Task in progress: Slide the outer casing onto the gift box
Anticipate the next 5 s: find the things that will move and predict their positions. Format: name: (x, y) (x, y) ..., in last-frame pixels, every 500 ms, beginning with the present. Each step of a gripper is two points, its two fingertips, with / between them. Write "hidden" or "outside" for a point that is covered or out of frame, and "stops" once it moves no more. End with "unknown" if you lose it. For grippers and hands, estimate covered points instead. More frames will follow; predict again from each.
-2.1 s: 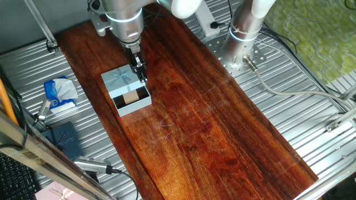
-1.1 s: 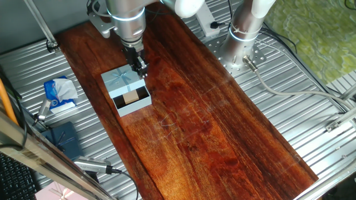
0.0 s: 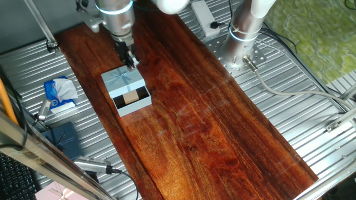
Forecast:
gripper: (129, 68)/(129, 68) (120, 61)/(120, 61) (114, 58)/(114, 58) (114, 59)/(114, 59) (113, 60)/(113, 60) (115, 60)/(115, 60) (115, 60)/(115, 60) (114, 60)/(114, 60) (115, 59)/(115, 59) (112, 56)/(112, 56) (111, 58)/(111, 58)

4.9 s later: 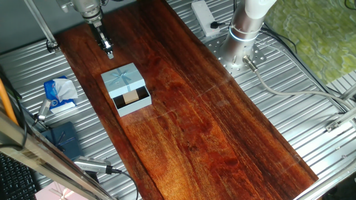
gripper: (111, 57)/(111, 57) (112, 61)/(112, 61) (113, 64)/(113, 64) (114, 67)/(114, 67) (115, 68)/(115, 68) stops

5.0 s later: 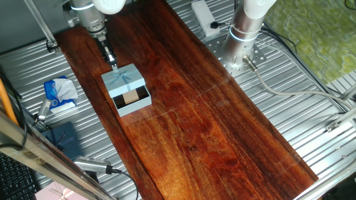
light blue gift box lid with bow: (123, 81) (123, 81) (123, 81) (123, 82) (124, 83) (125, 84) (126, 85) (126, 86) (126, 88) stops

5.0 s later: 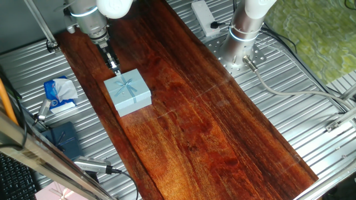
gripper: (119, 75)/(119, 75) (120, 76)/(120, 76) (119, 72)/(119, 72) (121, 75)/(121, 75) (126, 83)/(126, 83) (125, 87)/(125, 87) (124, 87)/(124, 87) (125, 86)/(125, 86) (125, 87)/(125, 87) (129, 92)/(129, 92) (131, 95)/(131, 95)

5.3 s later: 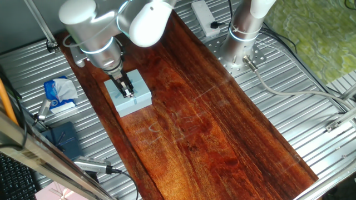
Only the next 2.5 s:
gripper: (132, 96)/(132, 96) (132, 98)/(132, 98) (132, 100)/(132, 100) (132, 98)/(132, 98) (133, 96)/(133, 96) (136, 90)/(136, 90)

